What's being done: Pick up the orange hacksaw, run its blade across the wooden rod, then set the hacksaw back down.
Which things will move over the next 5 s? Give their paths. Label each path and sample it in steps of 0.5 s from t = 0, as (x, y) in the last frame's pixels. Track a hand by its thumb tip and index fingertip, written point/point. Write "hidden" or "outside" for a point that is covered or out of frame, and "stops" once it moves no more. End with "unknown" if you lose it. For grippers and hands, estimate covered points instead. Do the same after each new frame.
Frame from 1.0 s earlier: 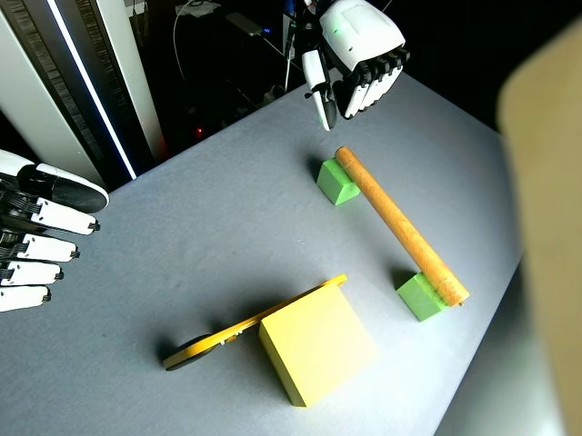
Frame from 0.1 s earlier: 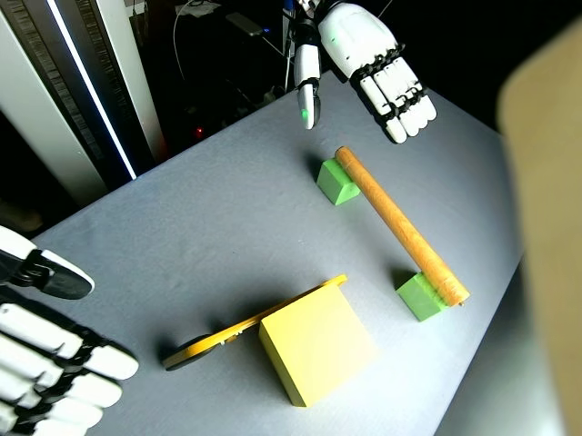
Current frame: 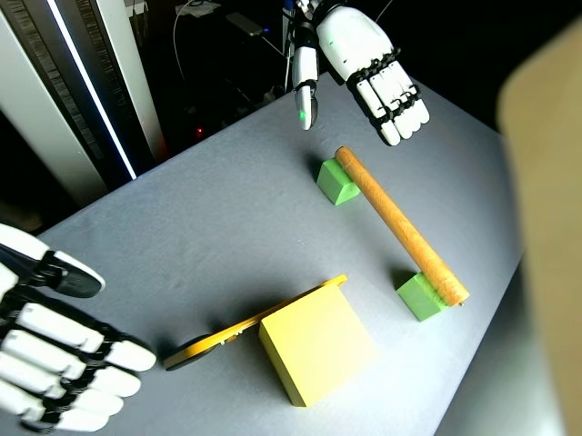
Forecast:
orange hacksaw: (250, 326) (250, 326) (250, 326) (250, 326) (250, 325) (246, 318) (246, 309) (258, 298) (299, 259) (357, 207) (377, 198)
left robot hand: (103, 286)/(154, 361) (150, 287)/(200, 377) (184, 294)/(239, 376) (207, 299)/(257, 377) (226, 301)/(268, 370) (235, 304)/(261, 339) (234, 297)/(246, 311) (249, 281)/(263, 297) (306, 235)/(325, 253) (372, 175)/(394, 182) (393, 170)/(414, 173)
right robot hand: (306, 128)/(394, 144) (290, 142)/(368, 164) (288, 145)/(361, 166) (281, 146)/(352, 169) stops

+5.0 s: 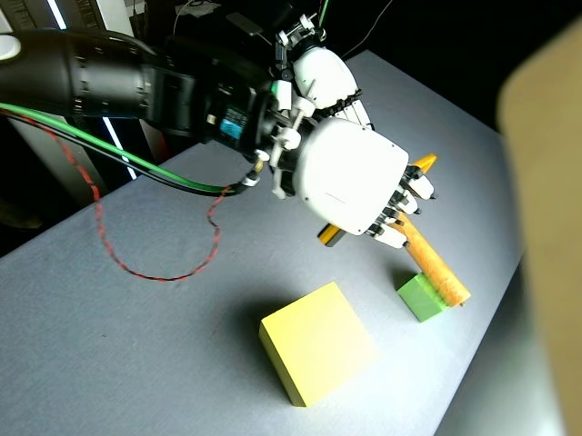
orange hacksaw: (377, 198) (373, 204) (357, 213) (374, 197) (351, 214) (324, 205) (255, 232) (236, 251) (238, 277) (239, 290) (239, 292)
left robot hand: (393, 170)/(414, 173) (376, 185)/(396, 195) (359, 193)/(379, 204) (380, 178)/(400, 189) (352, 197)/(371, 209) (321, 190)/(343, 199) (244, 222)/(260, 236) (223, 247)/(235, 261) (222, 263)/(232, 294) (199, 281)/(208, 315) (185, 222)/(193, 290)
right robot hand: (280, 149)/(351, 172) (281, 150)/(352, 172) (281, 150)/(351, 173) (281, 150)/(352, 173) (281, 150)/(351, 173) (281, 150)/(351, 173) (281, 150)/(352, 173) (285, 146)/(359, 170) (290, 142)/(369, 167) (287, 136)/(369, 167) (291, 136)/(352, 166)

